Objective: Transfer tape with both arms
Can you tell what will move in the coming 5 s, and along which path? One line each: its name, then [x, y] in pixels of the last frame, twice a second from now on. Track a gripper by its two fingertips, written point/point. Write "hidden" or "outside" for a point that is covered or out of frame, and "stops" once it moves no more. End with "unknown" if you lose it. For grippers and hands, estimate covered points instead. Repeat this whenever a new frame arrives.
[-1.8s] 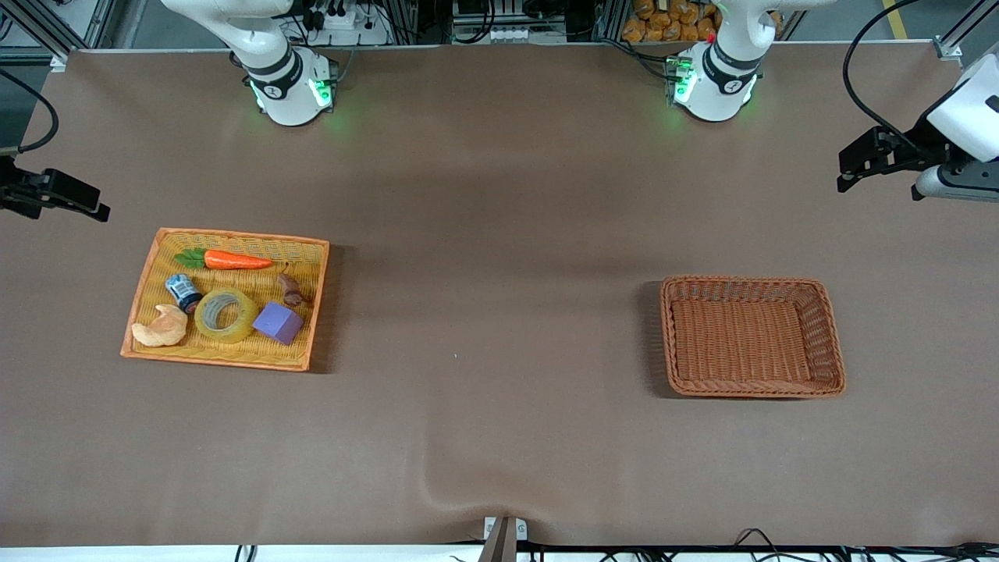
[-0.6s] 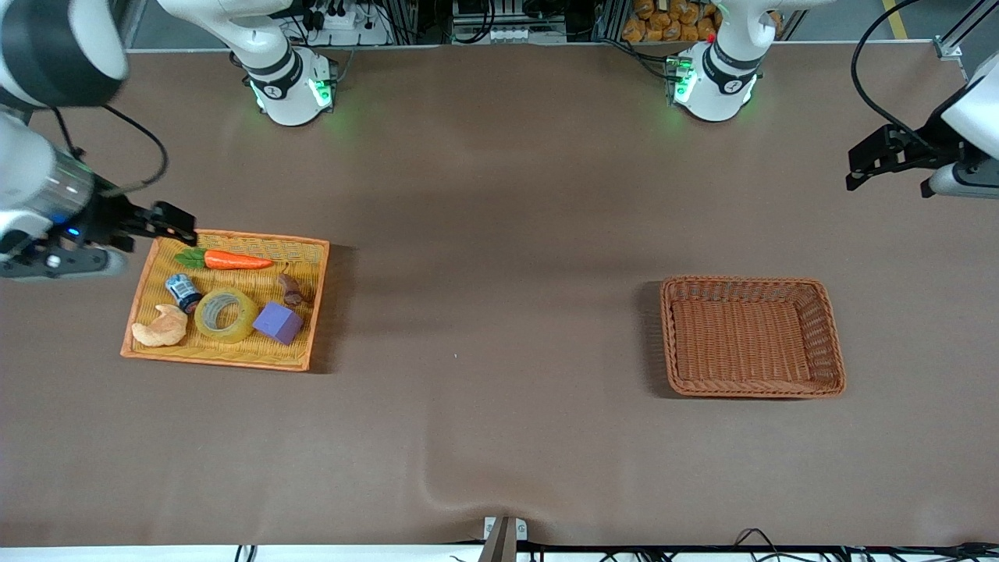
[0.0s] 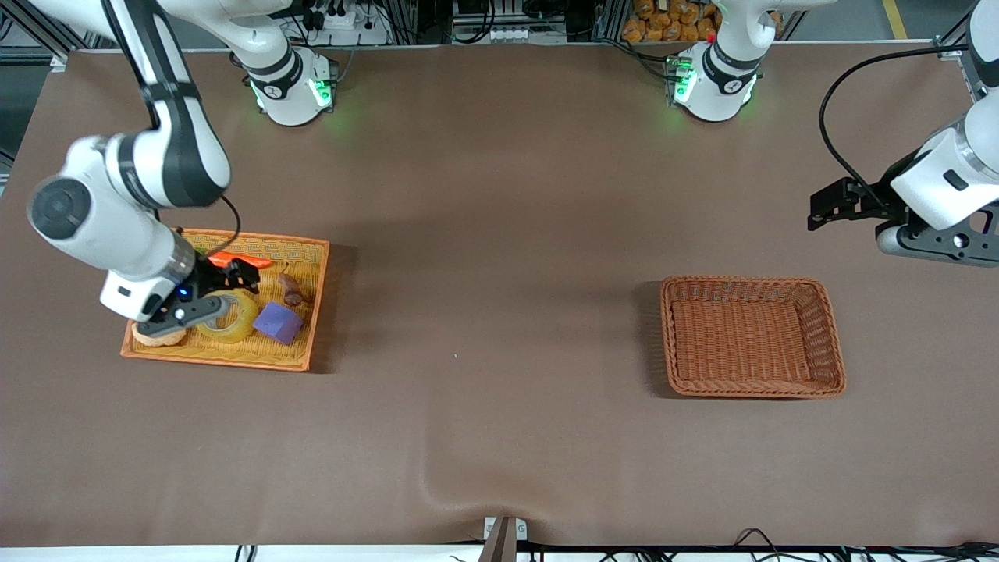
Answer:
yellow tape roll: [225, 315] [225, 315] [225, 315] [225, 315] [225, 315] [219, 313] [308, 303] [407, 292] [465, 288] [481, 289] [481, 289]
robot's left gripper: [811, 225]/[874, 234] [822, 235]/[886, 243] [830, 243]/[894, 251] [835, 235]/[900, 243] [836, 233]/[901, 241] [836, 232]/[901, 239] [835, 231]/[900, 239] [832, 230]/[897, 238] [820, 228]/[885, 238] [842, 231]/[907, 238] [813, 252]/[872, 258]
robot's right gripper: [206, 307]/[253, 291] [199, 335]/[239, 314] [213, 332]/[248, 305] [217, 317]/[249, 291] [228, 320]/[253, 300] [234, 308]/[242, 301] [245, 290]/[254, 283] [413, 266]/[423, 261] [489, 284]/[498, 281] [495, 284]/[509, 280] [451, 294]/[496, 284]

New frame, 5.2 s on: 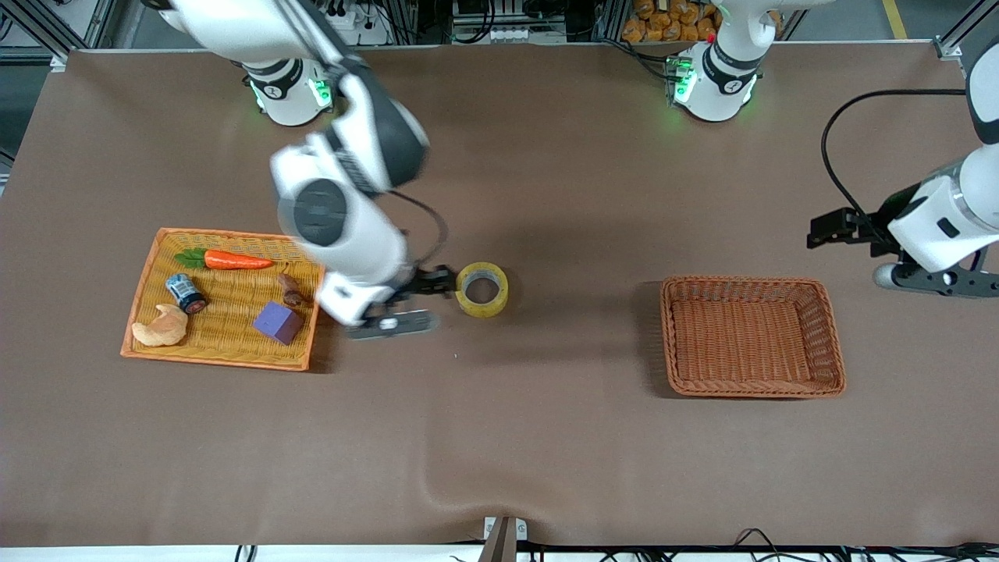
robot's left gripper: [811, 244]/[869, 251] [749, 205]/[807, 222] [690, 174]/[749, 200] [665, 212]/[717, 233] [562, 219]/[606, 235] [519, 223]/[564, 234] [504, 226]/[550, 238] [496, 247]/[540, 260] [488, 267]/[529, 282] [474, 274]/[511, 289] [486, 289]/[523, 305]
robot's right gripper: [398, 300]/[448, 292] [280, 289]/[334, 285] [124, 270]/[184, 269] [24, 225]/[87, 226] [43, 224]/[108, 219] [47, 222]/[111, 217] [47, 222]/[110, 218] [48, 223]/[111, 219] [51, 223]/[114, 219] [38, 221]/[100, 219] [41, 223]/[103, 220]

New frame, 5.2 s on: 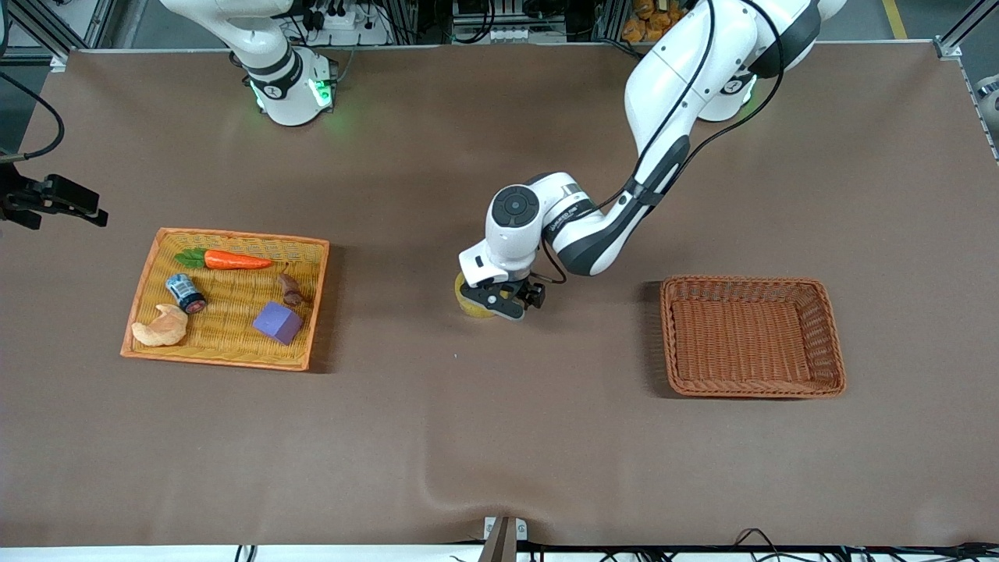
yellow tape roll: [481, 289] [481, 289] [481, 289] [483, 287] [485, 284] [489, 283] [502, 284] [541, 298] [607, 306] [672, 314] [716, 331]
robot's left gripper: [487, 289]/[524, 304] [490, 287]/[526, 302] [490, 287]/[525, 302] [490, 288]/[525, 303] [494, 290]/[518, 300] [502, 293]/[511, 297] [516, 296]/[525, 300] [554, 313]/[564, 318] [629, 310]/[639, 316] [697, 322]/[707, 330] [729, 350]/[737, 359]

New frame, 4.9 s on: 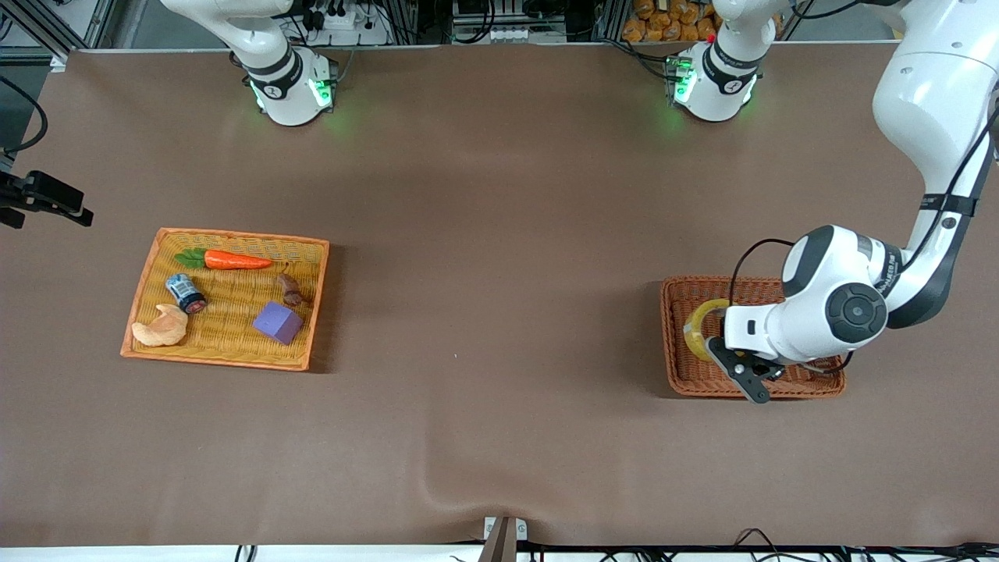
yellow tape roll: [713, 329] [731, 340] [738, 348] stops
robot's left gripper: [726, 348]/[734, 357] [744, 363]/[750, 372] [745, 365]/[751, 375] [737, 354]/[760, 388] [698, 326]/[727, 364] [683, 314]/[716, 349] [688, 318]/[726, 348] [753, 305]/[807, 328] [837, 267]/[910, 279] [898, 263]/[966, 264] [865, 267]/[926, 270]

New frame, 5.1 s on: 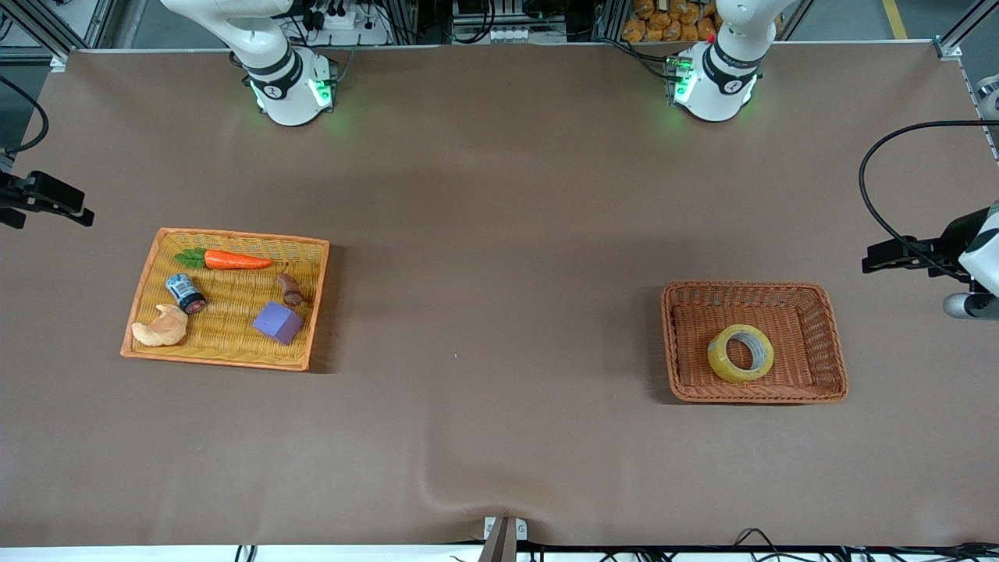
robot's left gripper: [866, 267]/[927, 270] [842, 272]/[904, 275] [846, 264]/[907, 264] [851, 256]/[913, 256] [841, 229]/[907, 230] [861, 209]/[928, 212] [860, 213]/[923, 213] [856, 216]/[920, 215] [844, 213]/[909, 218] stops

